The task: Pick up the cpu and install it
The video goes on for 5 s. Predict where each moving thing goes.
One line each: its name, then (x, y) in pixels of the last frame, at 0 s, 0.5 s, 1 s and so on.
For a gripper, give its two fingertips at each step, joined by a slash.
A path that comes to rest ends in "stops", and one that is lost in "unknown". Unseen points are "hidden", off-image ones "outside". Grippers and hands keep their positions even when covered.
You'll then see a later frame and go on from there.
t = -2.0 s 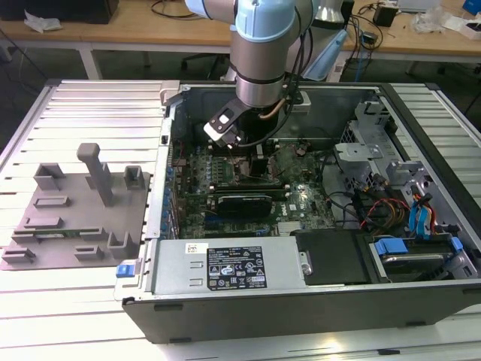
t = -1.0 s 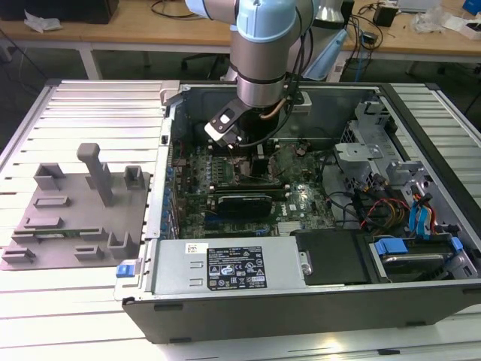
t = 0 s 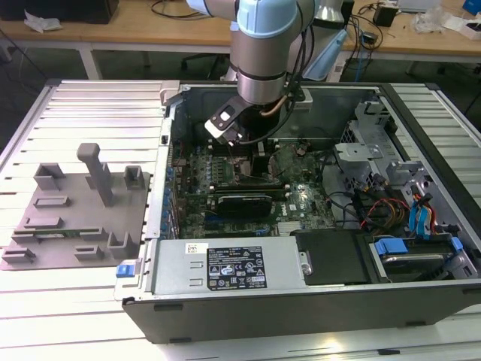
gripper: (255, 178)/(252, 160) (256, 175)/(253, 158) (255, 174)/(253, 160) (254, 169)/(254, 165) (254, 167)/(254, 167) (254, 169)/(254, 168) (254, 169)/(254, 169) (254, 170)/(254, 169) (254, 169)/(254, 169) (254, 167)/(254, 167) (255, 162)/(255, 162)

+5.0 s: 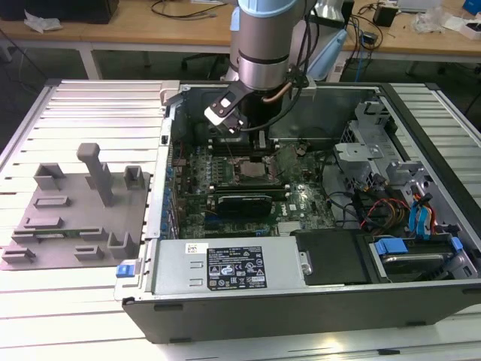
gripper: (255, 162)/(255, 162) (256, 157)/(256, 157) (256, 157)/(256, 156) (256, 156)/(256, 156) (256, 156)/(256, 156) (256, 152)/(256, 152) (258, 143)/(258, 142) (267, 142)/(267, 142) (277, 142)/(277, 142) (286, 142)/(286, 142) (300, 142)/(300, 142)

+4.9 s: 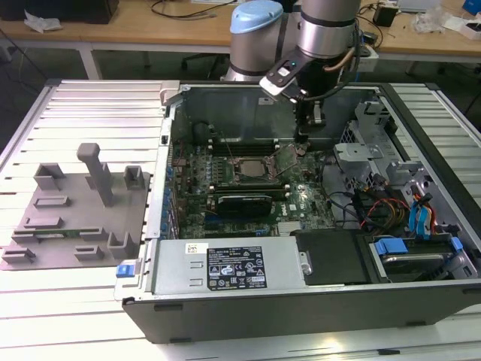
metal CPU socket cover: (284, 159) (284, 159) (284, 159) (284, 159) (284, 159) (283, 159) (279, 159) (275, 158) (271, 157) (265, 160) (259, 164)
gripper: (298, 142)/(298, 142) (308, 142)/(307, 141) (308, 142)/(308, 142) (306, 148)/(306, 147) (304, 153)/(304, 152) (303, 156)/(303, 156) (302, 157)/(302, 157) (295, 157)/(295, 157) (283, 157)/(283, 157) (271, 158)/(271, 157) (269, 158)/(269, 157)

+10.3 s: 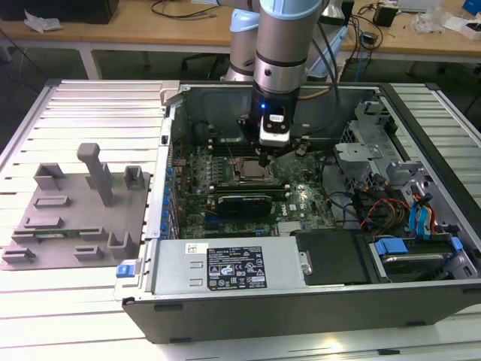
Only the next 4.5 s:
gripper: (264, 165)/(264, 165) (264, 165)/(264, 165) (264, 165)/(264, 165) (265, 166)/(264, 165) (265, 166)/(265, 166) (265, 166)/(265, 166) (265, 166)/(265, 166) (264, 166)/(264, 166) (256, 167)/(256, 167) (250, 168)/(249, 168)

